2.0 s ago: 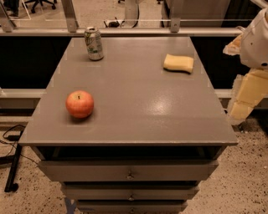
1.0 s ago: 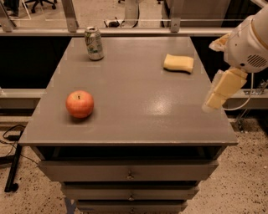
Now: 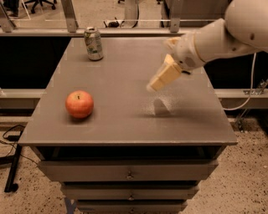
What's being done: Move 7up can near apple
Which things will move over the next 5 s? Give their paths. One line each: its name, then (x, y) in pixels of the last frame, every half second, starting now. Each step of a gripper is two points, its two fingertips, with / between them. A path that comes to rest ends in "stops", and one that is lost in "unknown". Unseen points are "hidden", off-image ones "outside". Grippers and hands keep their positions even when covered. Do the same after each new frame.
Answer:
7up can: (94, 43) (94, 43) (94, 43) (94, 43) (94, 43) (94, 43) (94, 43) (94, 43) (95, 41) (97, 36) (104, 37)
robot gripper with yellow fingers: (149, 88)/(165, 42) (124, 73)/(142, 30) (110, 67)/(129, 24) (101, 62)/(124, 24) (88, 53)/(116, 20) (84, 51)/(111, 21) (79, 49)/(106, 21) (79, 45)/(97, 27) (84, 40)/(95, 28) (87, 35)/(97, 24) (94, 36)/(104, 24)

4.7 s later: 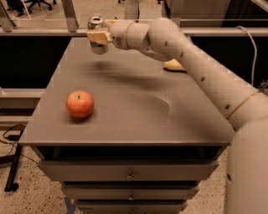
7up can: (98, 35) (108, 38) (112, 38) (113, 41) (113, 50) (114, 65) (113, 78) (110, 86) (106, 90) stops
robot gripper with yellow fingers: (88, 34)/(97, 23) (97, 37)/(108, 25) (101, 37)/(112, 25) (102, 40)/(113, 27) (103, 50)/(113, 33) (104, 65)/(113, 47) (104, 80)/(111, 60) (102, 89)/(108, 68) (98, 94)/(103, 72) (98, 96)/(104, 72) (105, 99)/(106, 65)

